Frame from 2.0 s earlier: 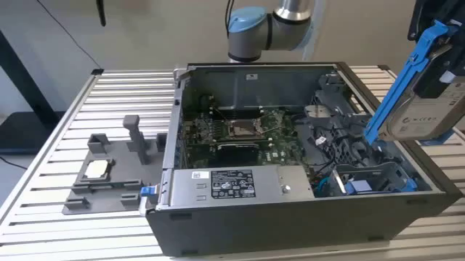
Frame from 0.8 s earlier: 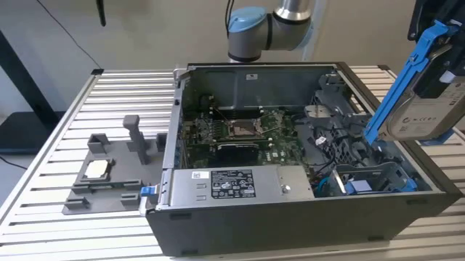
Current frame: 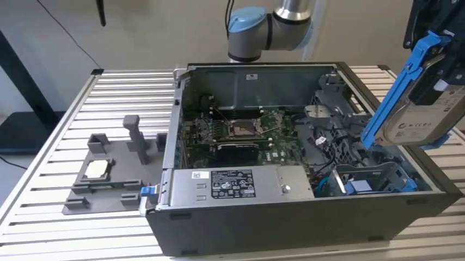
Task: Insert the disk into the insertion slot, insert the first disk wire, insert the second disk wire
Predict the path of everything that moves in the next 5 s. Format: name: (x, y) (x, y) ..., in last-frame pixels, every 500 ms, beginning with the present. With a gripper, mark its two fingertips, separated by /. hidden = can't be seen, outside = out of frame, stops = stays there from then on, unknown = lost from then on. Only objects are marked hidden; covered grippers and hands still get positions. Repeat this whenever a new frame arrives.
hard disk in blue caddy: (434, 96) (429, 102) (424, 107) (419, 112) (415, 117) (411, 123) (406, 128) (403, 133) (399, 138) (396, 142) (394, 145)
gripper: (409, 92)/(421, 103) (405, 97)/(416, 108) (401, 103)/(412, 114) (396, 108)/(407, 119) (392, 113)/(402, 125) (389, 118)/(398, 130) (386, 123)/(395, 135) (382, 128)/(391, 139) (379, 132)/(388, 144) (376, 136)/(384, 148) (373, 140)/(382, 151)

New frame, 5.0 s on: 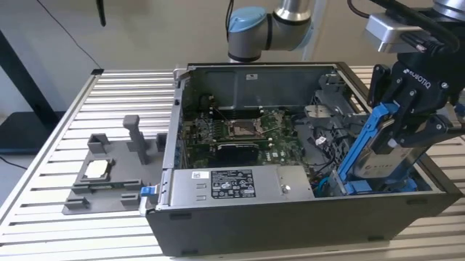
hard disk in blue caddy: (394, 145) (391, 150) (388, 155) (386, 159) (385, 159) stops
gripper: (373, 140)/(382, 151) (371, 144)/(379, 155) (368, 148)/(376, 159) (366, 151)/(373, 163) (364, 154)/(372, 165) (364, 155)/(371, 166) (364, 155)/(371, 166) (363, 153)/(373, 168) (362, 151)/(374, 169) stops

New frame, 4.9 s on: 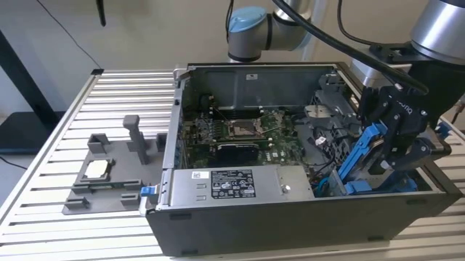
hard disk in blue caddy: (384, 162) (384, 162) (383, 162) (382, 161) (378, 164) (373, 172) (367, 179) (362, 186) (357, 191) stops
gripper: (362, 149)/(376, 171) (364, 153)/(373, 167) (364, 154)/(372, 166) (363, 150)/(370, 161) (362, 149)/(370, 162) (363, 145)/(373, 161) (367, 139)/(376, 155) (368, 137)/(377, 152) (372, 135)/(382, 151) (375, 131)/(385, 146) (379, 129)/(389, 144)

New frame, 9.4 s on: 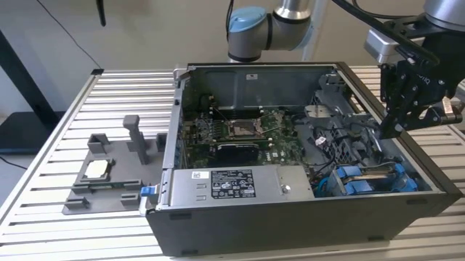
gripper: (387, 131)/(390, 135) (385, 131)/(388, 135) (384, 134)/(387, 138) (385, 138)/(388, 142) (386, 142)/(389, 147) (385, 147)/(388, 151) (385, 150)/(388, 155) (384, 154)/(387, 158) (385, 156)/(388, 161) stops

